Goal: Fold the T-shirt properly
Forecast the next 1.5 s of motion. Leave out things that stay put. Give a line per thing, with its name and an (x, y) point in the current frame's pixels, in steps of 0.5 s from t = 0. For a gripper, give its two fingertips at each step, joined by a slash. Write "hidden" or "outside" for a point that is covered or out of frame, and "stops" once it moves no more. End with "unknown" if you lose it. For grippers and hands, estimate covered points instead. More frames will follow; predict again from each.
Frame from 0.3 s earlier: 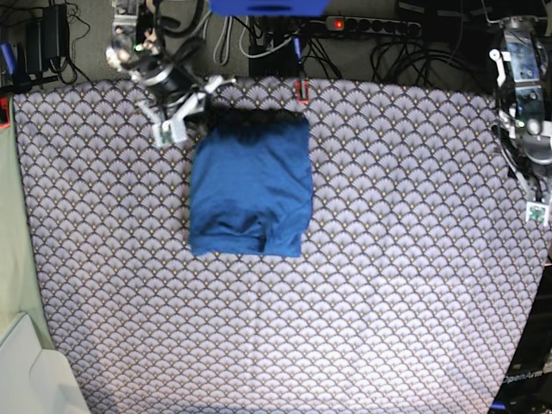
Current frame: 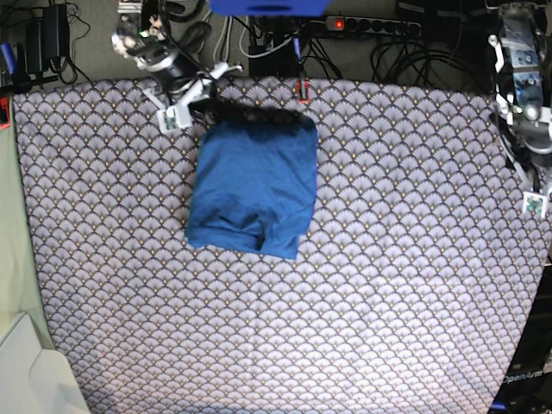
robot's left gripper: outside/(533, 176) (531, 123)/(506, 115) (447, 56)/(446, 56) (377, 2)/(376, 2)
robot's right gripper: (221, 120)/(220, 121) (113, 105)/(112, 105) (98, 38)/(97, 37) (143, 20)/(142, 20)

